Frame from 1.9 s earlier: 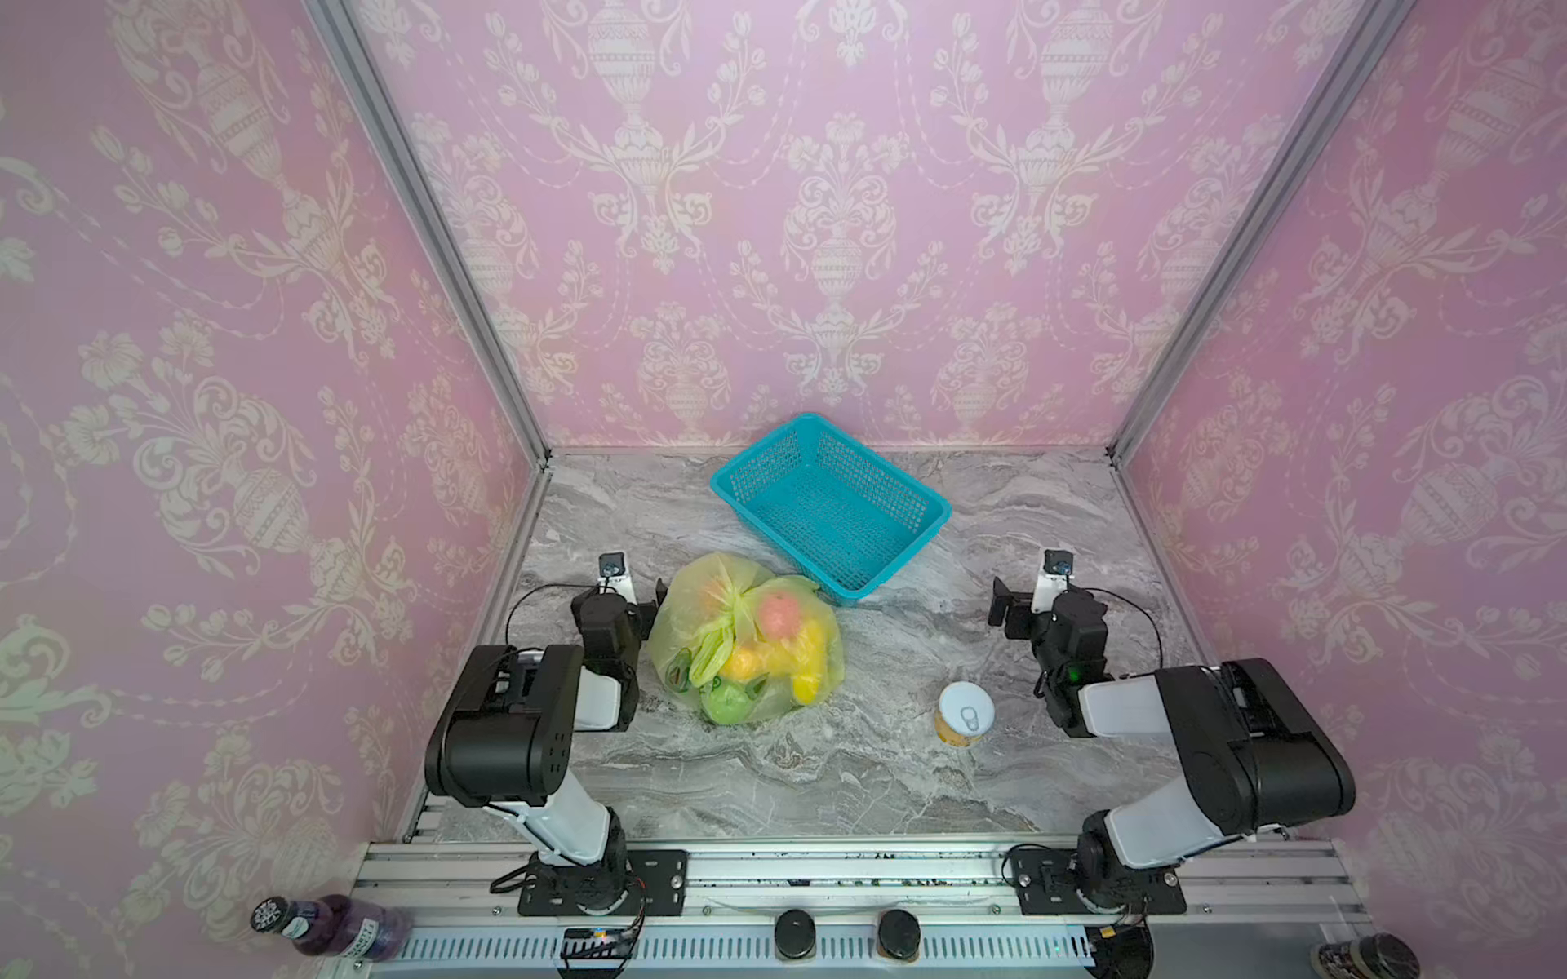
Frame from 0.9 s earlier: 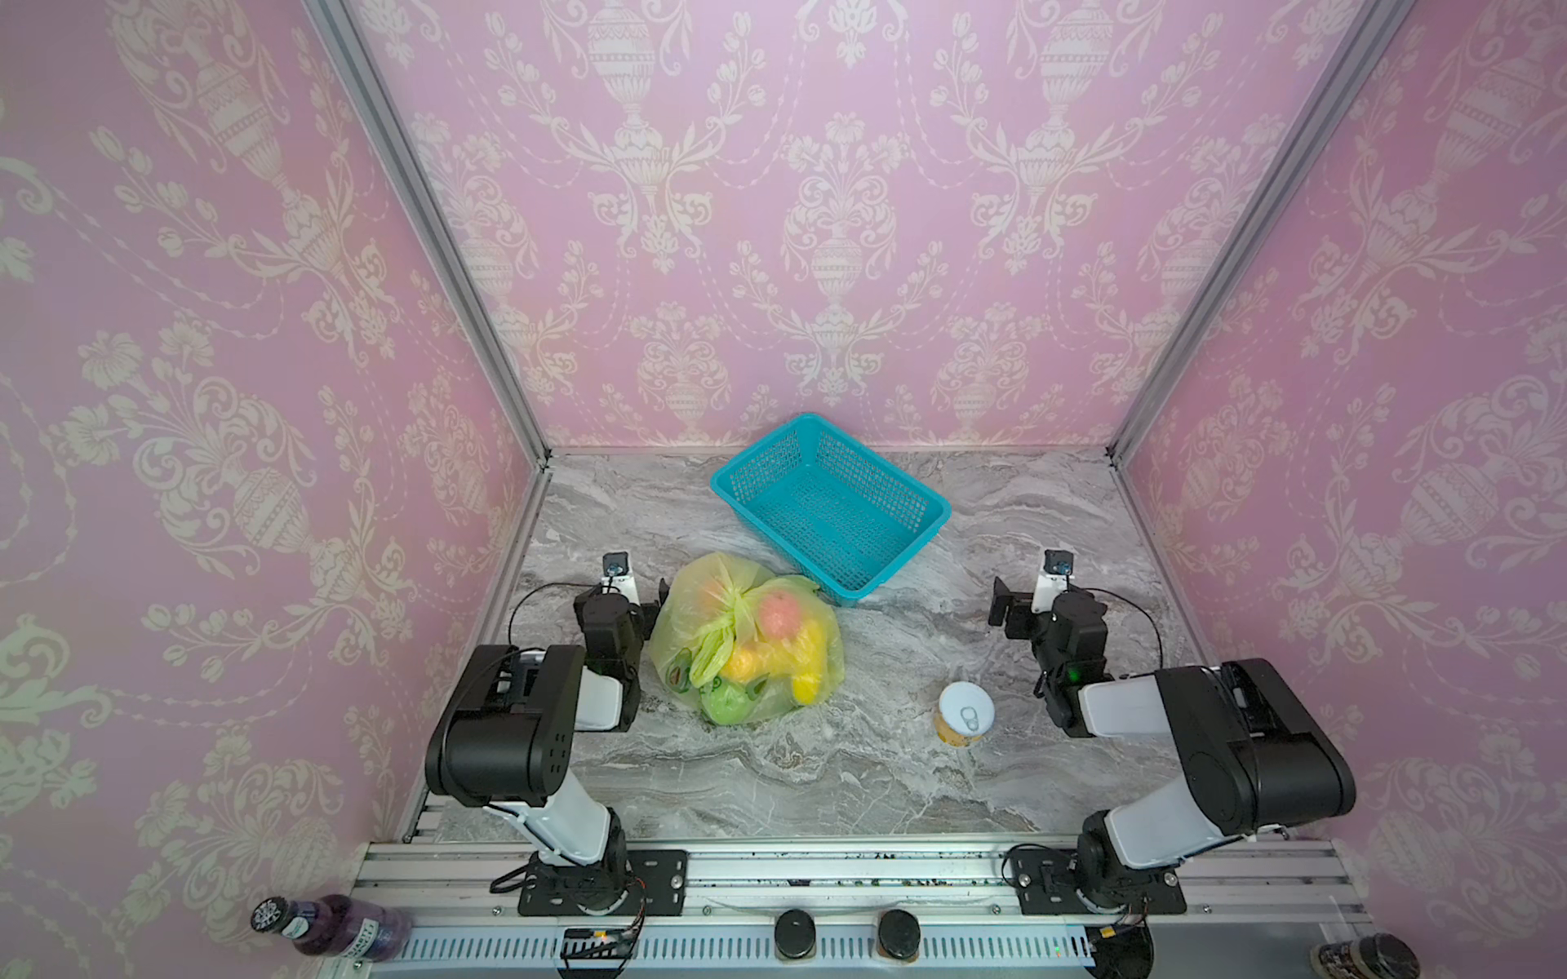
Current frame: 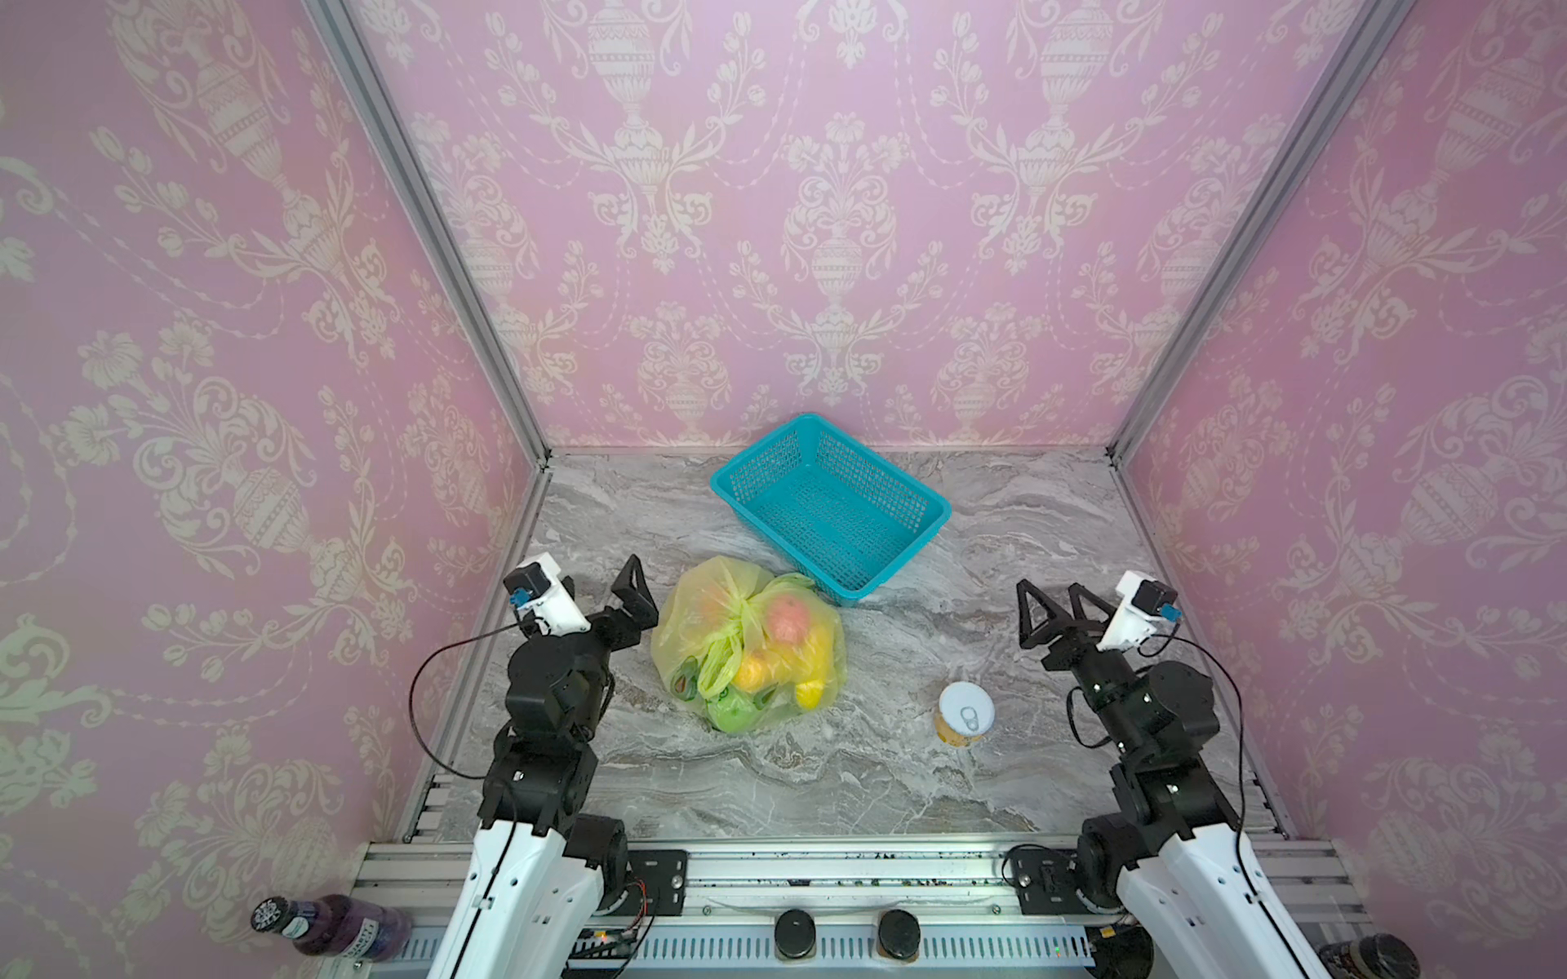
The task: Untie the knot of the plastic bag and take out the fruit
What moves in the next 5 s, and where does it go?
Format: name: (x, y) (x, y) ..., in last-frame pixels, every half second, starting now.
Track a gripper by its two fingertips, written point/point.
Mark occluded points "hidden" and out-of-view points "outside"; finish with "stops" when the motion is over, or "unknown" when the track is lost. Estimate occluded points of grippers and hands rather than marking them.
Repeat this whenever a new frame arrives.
robot's left gripper: (573, 580)/(636, 559) (592, 626)/(653, 600) (599, 670)/(655, 644) (604, 663)/(653, 641) (607, 662)/(653, 641) (618, 660)/(657, 643) (673, 648)/(710, 640) (696, 646)/(744, 641) (726, 640)/(728, 640) (714, 630)/(716, 630) (693, 633)/(695, 633)
robot's right gripper: (1021, 582)/(1069, 586) (955, 635)/(996, 619) (858, 728)/(896, 688) (810, 720)/(848, 676) (762, 637)/(804, 607) (791, 631)/(792, 630) (807, 638)/(808, 637) (814, 638)/(814, 637) (814, 636)/(815, 635) (833, 635)/(834, 635) (853, 631)/(854, 631)

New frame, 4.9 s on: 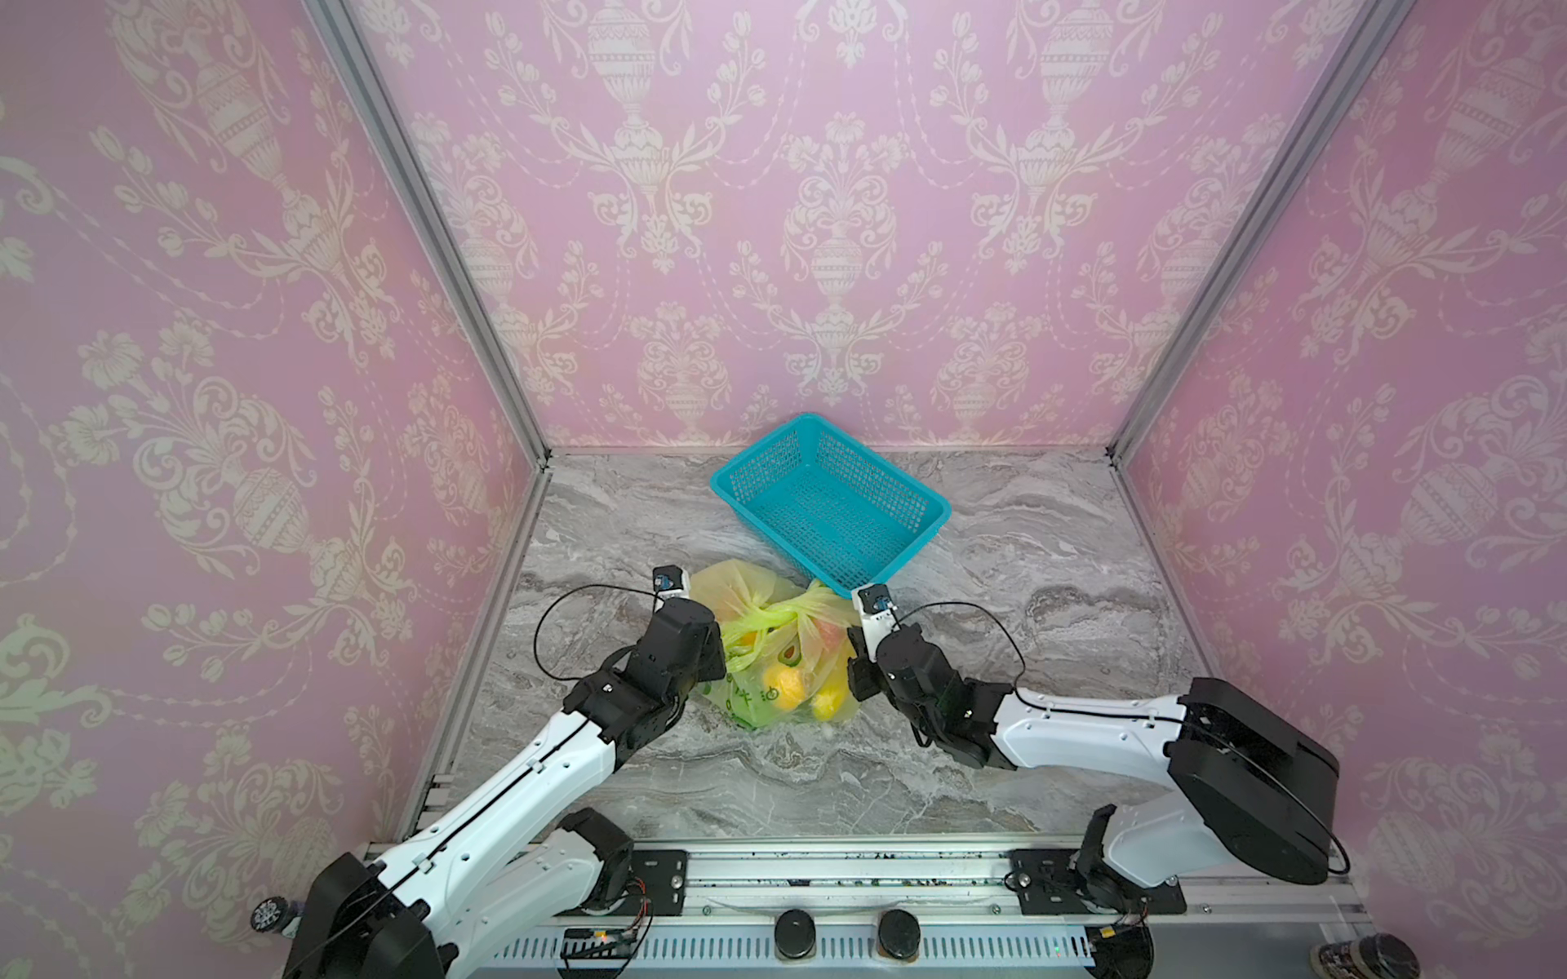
green fruit: (749, 705) (752, 695) (754, 685) (761, 677) (761, 676) hidden hidden hidden hidden hidden hidden
robot's left gripper: (699, 631)/(701, 631) (673, 636)/(675, 635) (658, 649)/(659, 649) (643, 650)/(645, 650) (637, 655)/(642, 652) (610, 636)/(656, 618) (612, 645)/(659, 629) (635, 650)/(691, 638) (710, 644)/(767, 664) (725, 611)/(782, 638) (748, 619)/(792, 654)
robot's right gripper: (850, 631)/(851, 631) (875, 637)/(877, 636) (896, 644)/(896, 644) (907, 644)/(908, 644) (912, 645)/(919, 644) (878, 667)/(915, 645) (808, 695)/(841, 652) (803, 645)/(812, 635) (878, 594)/(879, 594) stops

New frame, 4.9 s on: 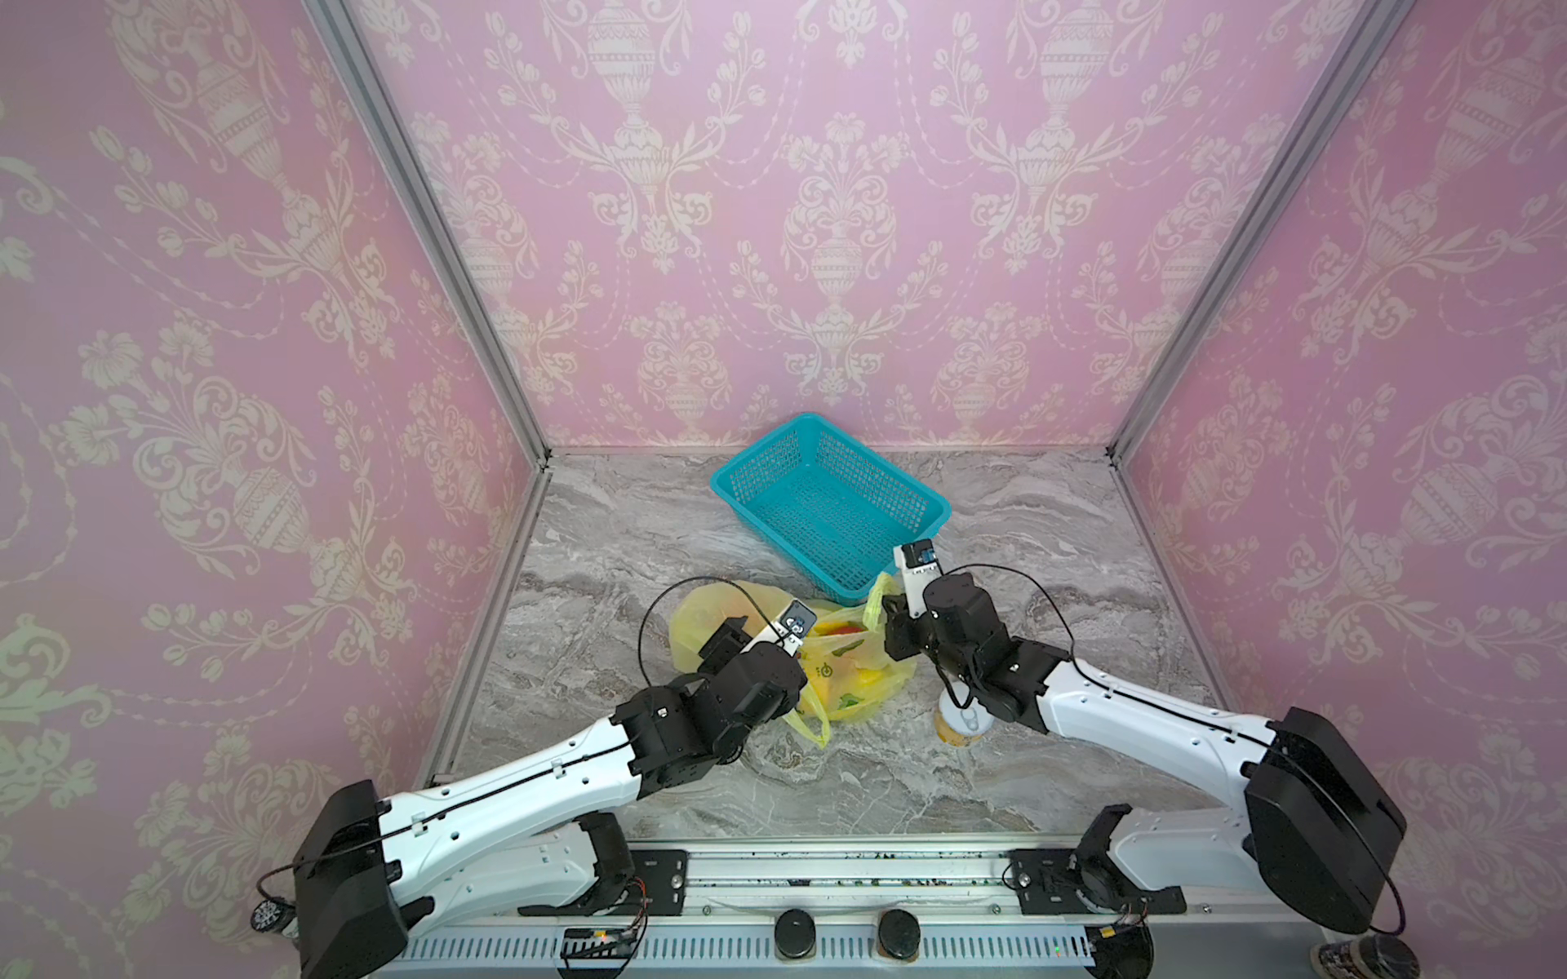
yellow plastic bag of fruit: (791, 651) (791, 651) (793, 649) (801, 645) (791, 641) (763, 635) stops
robot's left gripper: (744, 620)/(789, 655) (721, 614)/(770, 647) (742, 626)/(785, 666) (789, 611)/(794, 616) (675, 534)/(677, 534) (623, 538)/(625, 538) (561, 514)/(628, 512) (669, 369)/(730, 405) (790, 510)/(800, 559) (768, 560)/(771, 613) (780, 556)/(782, 582)
robot's right gripper: (883, 600)/(884, 599) (885, 598)/(886, 598) (884, 598)/(885, 598) (879, 599)/(880, 599) (873, 587)/(874, 586) (861, 557)/(862, 557) (851, 575)/(851, 574) (839, 584)/(839, 583) (845, 579)/(846, 579) stops

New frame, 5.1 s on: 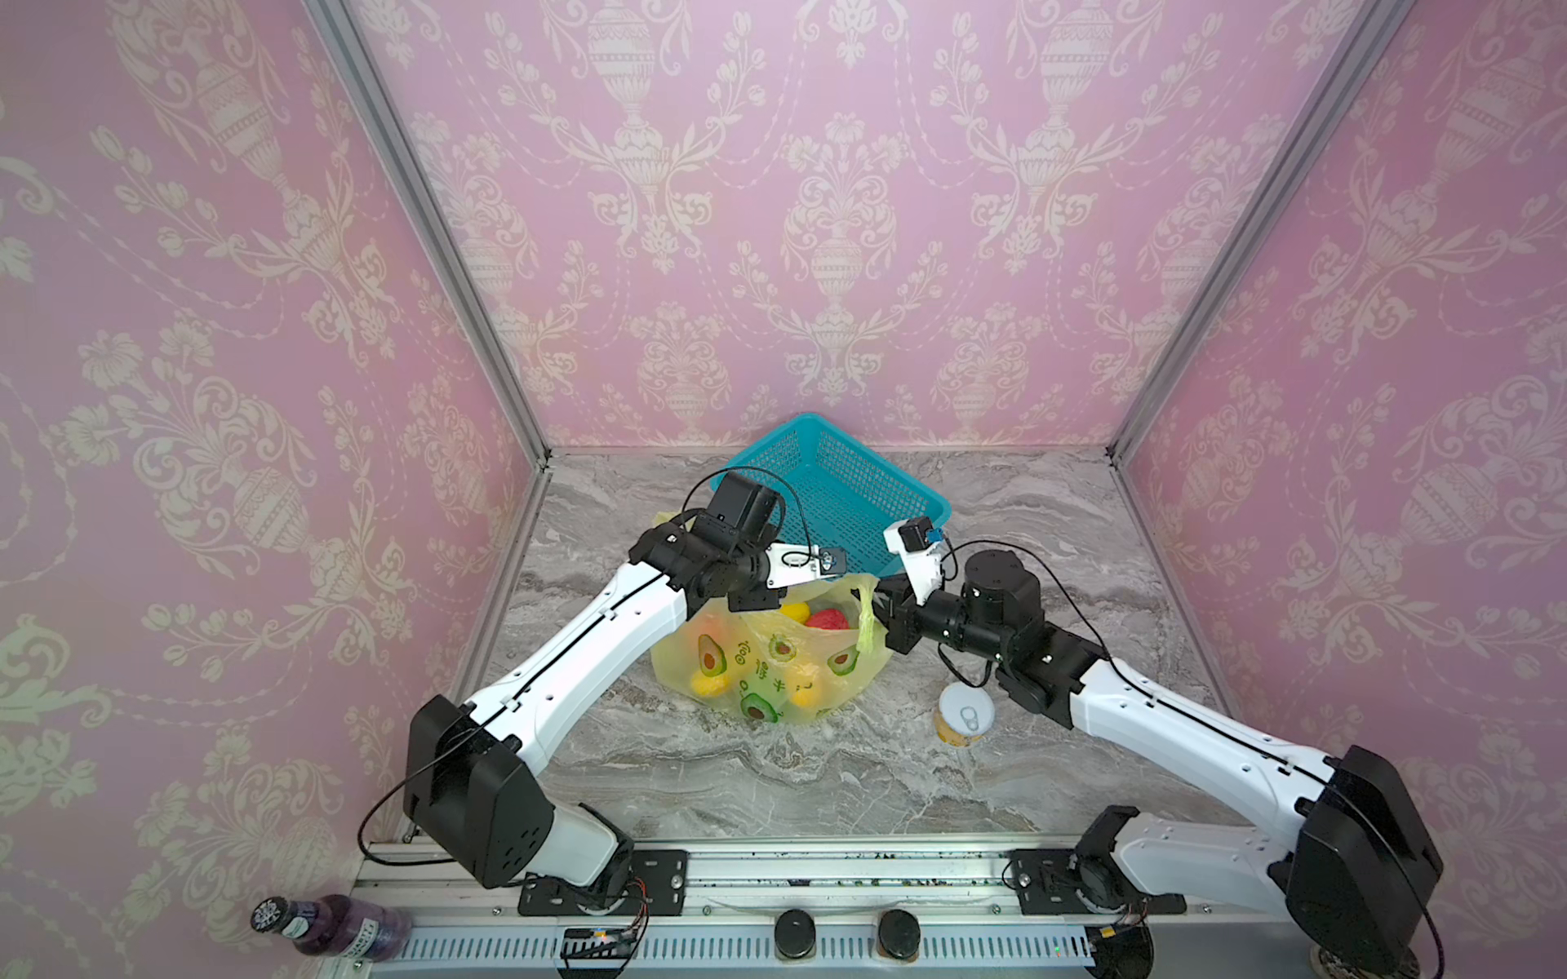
yellow plastic bag of fruit: (764, 639) (764, 634) (733, 605) (673, 570) (655, 565) (664, 578) (668, 586) stops
green fruit: (761, 698) (761, 696) (747, 672) (675, 623) (655, 610) (656, 627) (656, 639) (657, 644) (660, 640) (660, 640) (676, 634)
robot's left gripper: (781, 563)/(782, 578) (785, 537)/(786, 538) (712, 467)/(714, 468) (641, 445)/(643, 447) (694, 486)/(696, 487) (686, 506)/(688, 506) (703, 529)/(705, 529) (663, 514)/(665, 514) (634, 512)/(636, 511) (652, 529)/(653, 529) (654, 555)/(656, 555)
robot's right gripper: (851, 588)/(852, 587) (843, 593)/(864, 577) (847, 595)/(885, 568) (835, 611)/(869, 580) (766, 668)/(797, 618) (671, 657)/(709, 601) (599, 646)/(642, 590) (673, 603)/(675, 601) (763, 550)/(768, 547) (672, 602)/(707, 572) (746, 538)/(747, 537)

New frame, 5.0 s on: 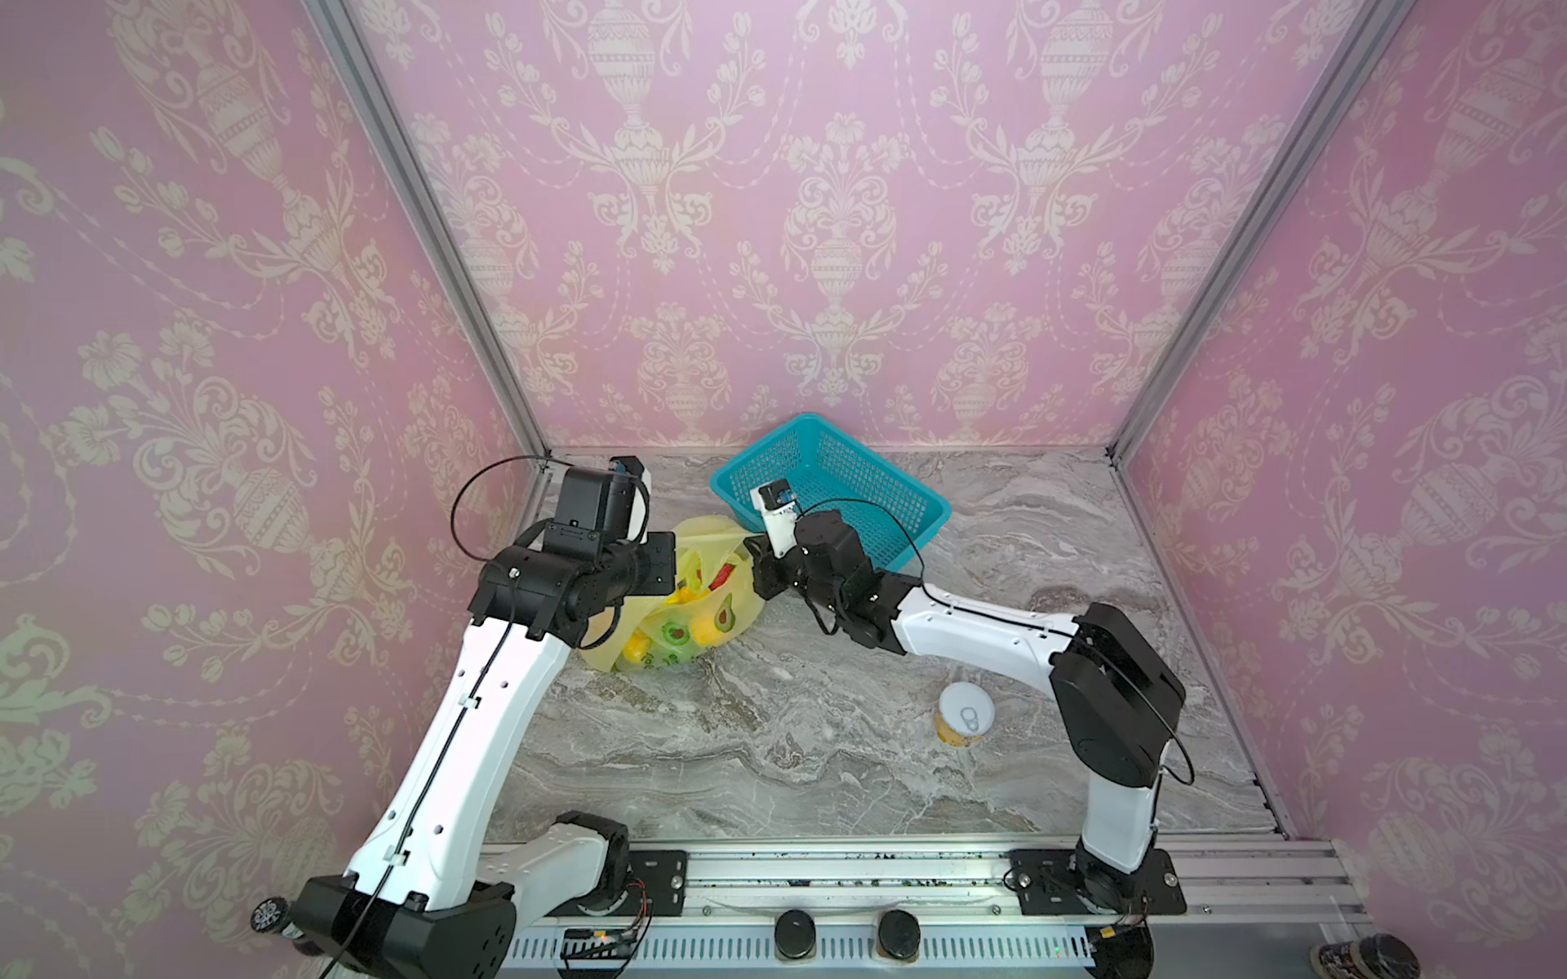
yellow plastic bag of fruit: (671, 597) (690, 605) (694, 608) (693, 609) (699, 609) (705, 609) (701, 609) (696, 612) stops
green fruit: (676, 634) (703, 636) (710, 636) (711, 634) (714, 635) (715, 639) (715, 639) hidden hidden hidden hidden
robot's left gripper: (654, 555)/(656, 555) (660, 569)/(662, 569) (671, 588)/(673, 588) (671, 590)/(673, 590) (672, 591)/(674, 591) (681, 592)/(683, 592) stops
robot's right gripper: (746, 538)/(747, 537) (771, 541)/(806, 524) (735, 620)/(774, 586) (722, 628)/(751, 606) (809, 580)/(811, 579) (788, 637)/(810, 614) (695, 699)/(708, 683) (752, 604)/(769, 594) (691, 611)/(721, 590) (693, 641)/(734, 610) (686, 652)/(721, 625)

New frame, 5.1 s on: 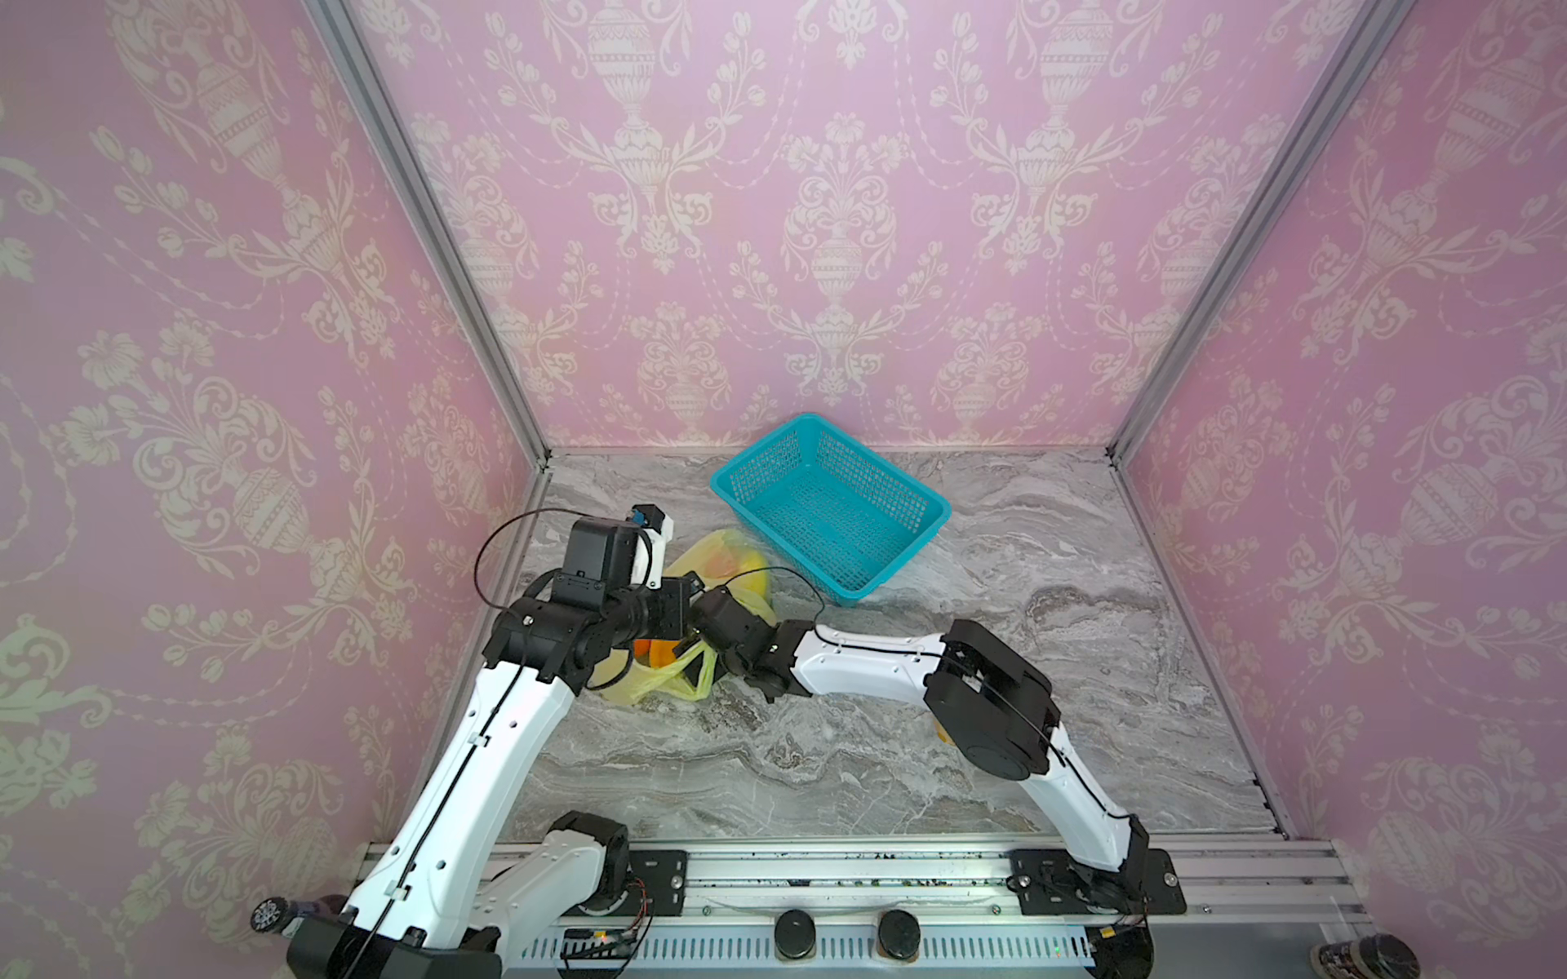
green fruit: hidden hidden (727, 636) (816, 598) (869, 546) (864, 553) hidden hidden hidden (928, 551) (931, 549)
teal plastic basket: (830, 507) (830, 507) (830, 507) (830, 507) (830, 507) (831, 508) (846, 527) (857, 531) (863, 531) (873, 537) (877, 538)
robot's right gripper: (681, 650)/(720, 621) (697, 651)/(722, 632) (705, 642)/(730, 621) (792, 604)/(819, 585) (852, 528)/(880, 522) (848, 540)/(875, 535) (882, 546)/(911, 542) (891, 542)/(919, 539) (910, 524)/(939, 523) (912, 533)/(958, 531) (863, 560)/(890, 545)

